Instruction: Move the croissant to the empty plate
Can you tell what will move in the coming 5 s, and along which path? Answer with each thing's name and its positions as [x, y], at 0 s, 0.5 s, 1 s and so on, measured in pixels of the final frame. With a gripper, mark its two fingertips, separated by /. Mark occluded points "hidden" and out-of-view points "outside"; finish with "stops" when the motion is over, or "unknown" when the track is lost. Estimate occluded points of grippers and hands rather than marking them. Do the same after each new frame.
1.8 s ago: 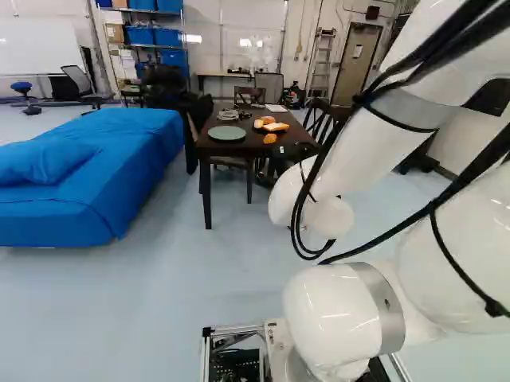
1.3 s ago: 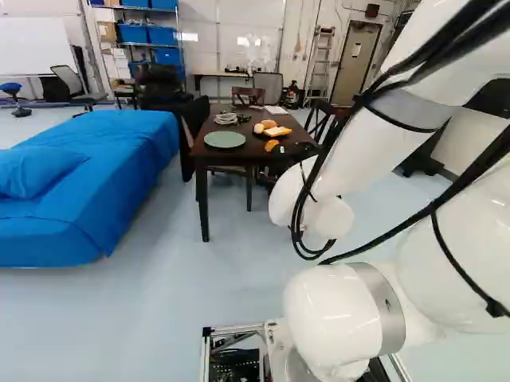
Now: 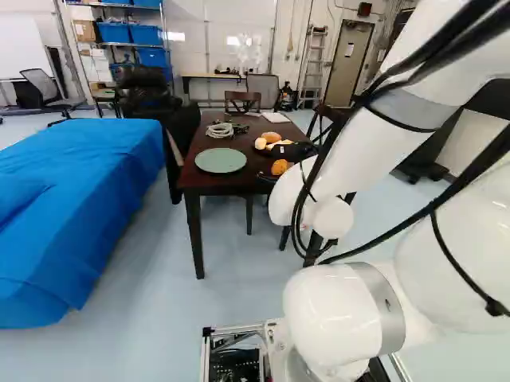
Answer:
robot's right gripper: [263, 175]/[298, 175] [263, 175]/[298, 175] [264, 171]/[298, 171] [267, 164]/[299, 165] [265, 157]/[295, 158] [265, 154]/[294, 156] [270, 158]/[298, 160] [269, 160]/[297, 162] stops

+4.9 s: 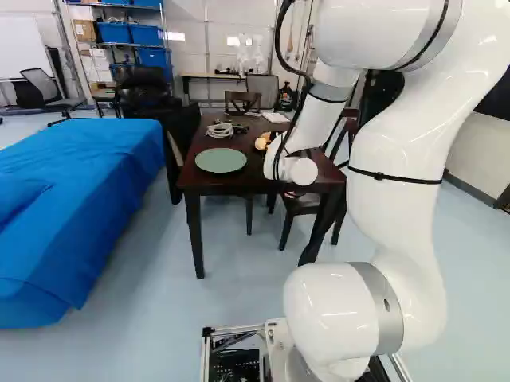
robot's right gripper: [267, 164]/[295, 166] [267, 164]/[295, 166] [268, 164]/[295, 165] [270, 164]/[291, 165] [273, 167]/[287, 168] [274, 167]/[287, 168] [274, 162]/[288, 163] [274, 156]/[287, 157] [271, 153]/[285, 154] [265, 148]/[279, 148] [257, 141]/[271, 141]

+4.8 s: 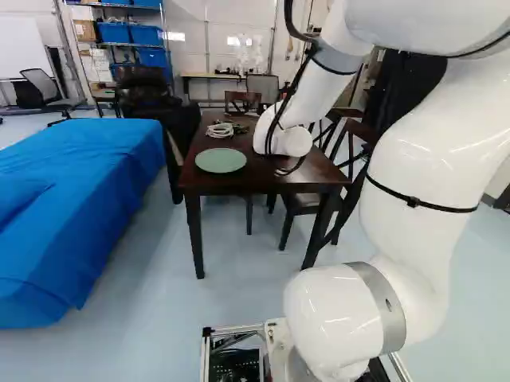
orange croissant: hidden hidden hidden [233, 141] [228, 141] [222, 141] [221, 144] [221, 150] [221, 155] stops
robot's right gripper: [260, 144]/[274, 144] [252, 138]/[265, 139] [242, 139]/[256, 139] [233, 139]/[246, 139] [223, 140]/[236, 139] [216, 139]/[229, 138] [216, 140]/[229, 140] [216, 147]/[229, 146] [217, 155]/[229, 153] stops

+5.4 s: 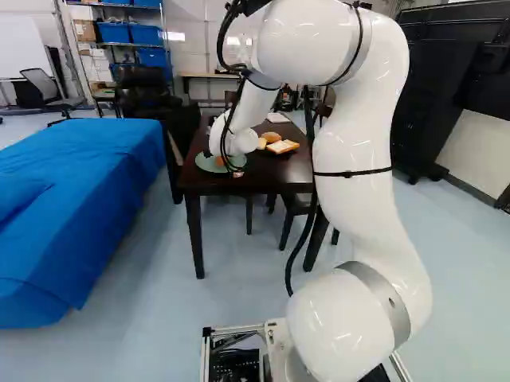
robot's right gripper: [210, 156]/[237, 154] [210, 156]/[237, 154] [211, 154]/[237, 152] [214, 149]/[241, 148] [222, 143]/[250, 143] [228, 138]/[256, 139] [228, 138]/[256, 139] [230, 139]/[258, 140] [235, 142]/[263, 142] [243, 148]/[273, 148] [252, 158]/[284, 158]

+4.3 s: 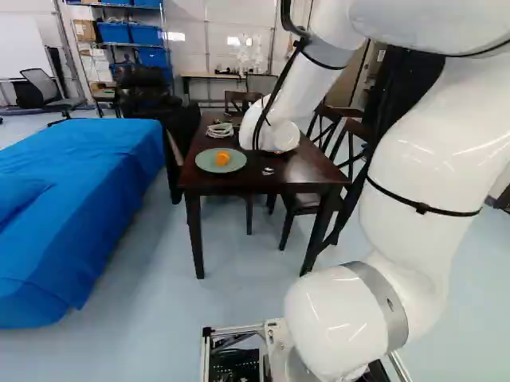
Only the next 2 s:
robot's right gripper: [239, 145]/[268, 145] [249, 153]/[279, 153] [257, 164]/[289, 163] [261, 171]/[295, 171] [263, 175]/[297, 175]

